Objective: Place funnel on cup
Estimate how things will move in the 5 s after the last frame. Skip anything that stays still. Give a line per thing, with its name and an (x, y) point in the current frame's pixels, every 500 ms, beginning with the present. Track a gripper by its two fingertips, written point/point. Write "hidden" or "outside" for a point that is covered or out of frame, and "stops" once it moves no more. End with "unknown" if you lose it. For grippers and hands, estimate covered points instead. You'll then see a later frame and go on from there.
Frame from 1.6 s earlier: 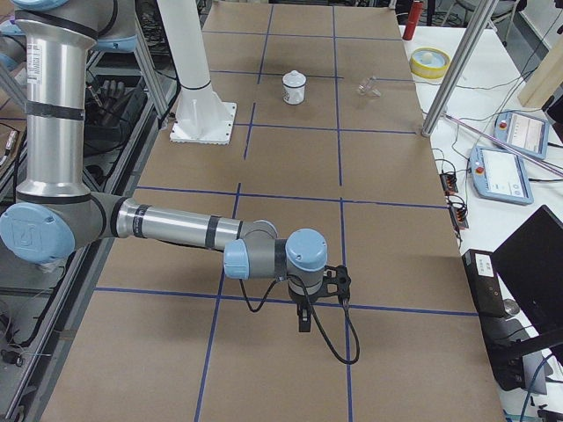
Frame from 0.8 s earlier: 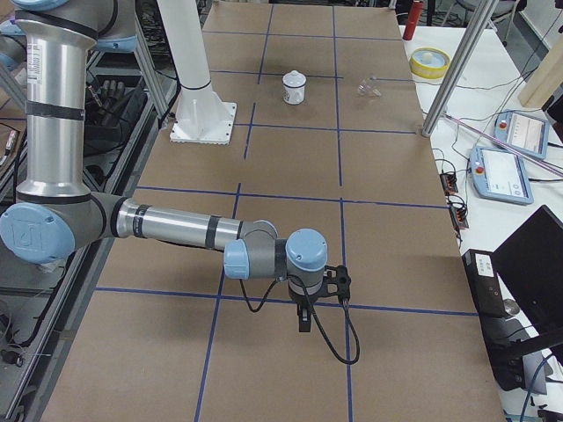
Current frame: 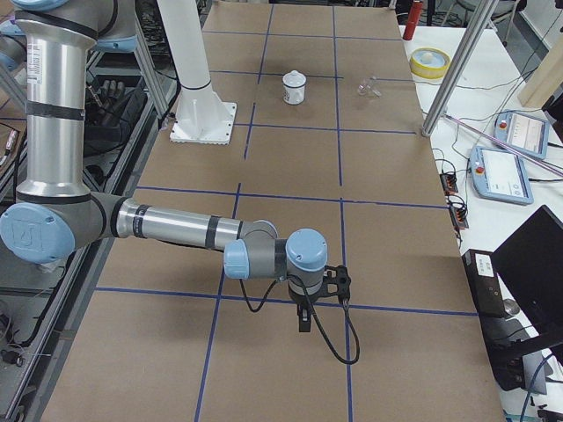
robot's left gripper: outside outside/(327, 0) outside/(331, 2) outside/(332, 4) (333, 1)/(329, 9) (321, 25)/(320, 32) (305, 57)/(306, 64) (294, 70)/(296, 79) (293, 74)/(294, 81) stops

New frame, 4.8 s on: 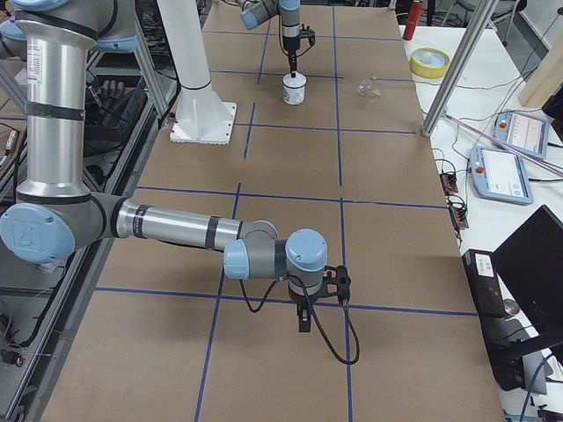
white cup lid with knob: (294, 78) (293, 71) (292, 63) (288, 66) (284, 77) stops
robot's left gripper: (292, 77)/(293, 81) (297, 67)/(297, 70) (293, 53)/(293, 56) (285, 68)/(285, 71) (282, 75)/(282, 78) (282, 75)/(283, 79) (301, 59)/(303, 65) (329, 66)/(338, 63) (351, 80)/(365, 73) (361, 87)/(374, 79) (371, 84)/(377, 81)

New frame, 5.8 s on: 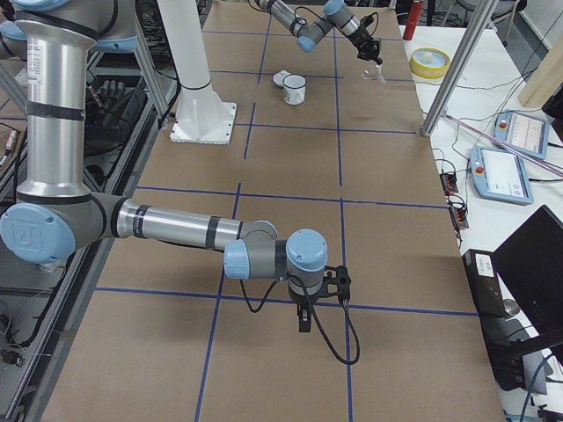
clear funnel: (372, 71) (342, 67) (312, 63) (295, 65) (291, 72) (293, 75) stops
robot's left gripper: (379, 68)/(380, 67) (360, 53)/(361, 53) (320, 61)/(321, 61) (299, 74)/(299, 74) (297, 83)/(297, 84) (297, 86)/(297, 86) (298, 88)/(299, 89) (299, 73)/(302, 83) (321, 38)/(319, 48) (337, 5)/(332, 14) outside/(318, 3)

